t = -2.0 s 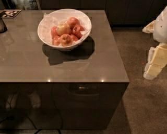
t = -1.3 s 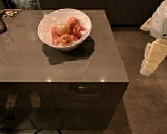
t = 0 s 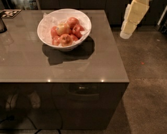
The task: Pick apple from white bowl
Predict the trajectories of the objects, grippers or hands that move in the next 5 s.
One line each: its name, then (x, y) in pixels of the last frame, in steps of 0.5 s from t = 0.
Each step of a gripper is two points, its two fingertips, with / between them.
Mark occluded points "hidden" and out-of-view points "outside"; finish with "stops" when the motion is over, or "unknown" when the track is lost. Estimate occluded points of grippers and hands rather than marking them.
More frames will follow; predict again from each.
robot gripper: (125, 37)/(126, 0) (109, 33)/(111, 0) (94, 30)/(97, 0) (89, 27)/(92, 0) (79, 26)/(79, 0) (69, 25)/(67, 0) (67, 25)/(64, 0) (64, 26)/(62, 0) (62, 27)/(60, 0) (67, 27)/(65, 0) (70, 29)/(65, 0)

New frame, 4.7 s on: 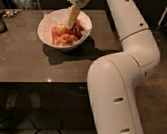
robot gripper: (69, 28)/(67, 0) (70, 30)/(64, 0) (71, 31)/(63, 1) (69, 33)/(61, 4) (65, 35)/(56, 6) (65, 35)/(56, 7) (67, 33)/(61, 6) (65, 32)/(61, 5) (61, 34)/(57, 8) (60, 36)/(56, 10) (62, 36)/(60, 11)

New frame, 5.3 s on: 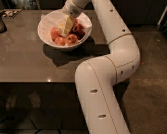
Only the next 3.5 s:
yellow-red apple with sticker: (65, 30) (65, 30) (65, 30) (65, 29) (65, 28) (65, 28) (64, 26) (64, 23)
robot gripper: (64, 36)/(62, 11) (65, 37)/(63, 13) (65, 37)/(62, 17) (64, 36)/(62, 20) (63, 34)/(62, 22) (63, 34)/(62, 22) (62, 32)/(60, 21) (62, 30)/(61, 19)

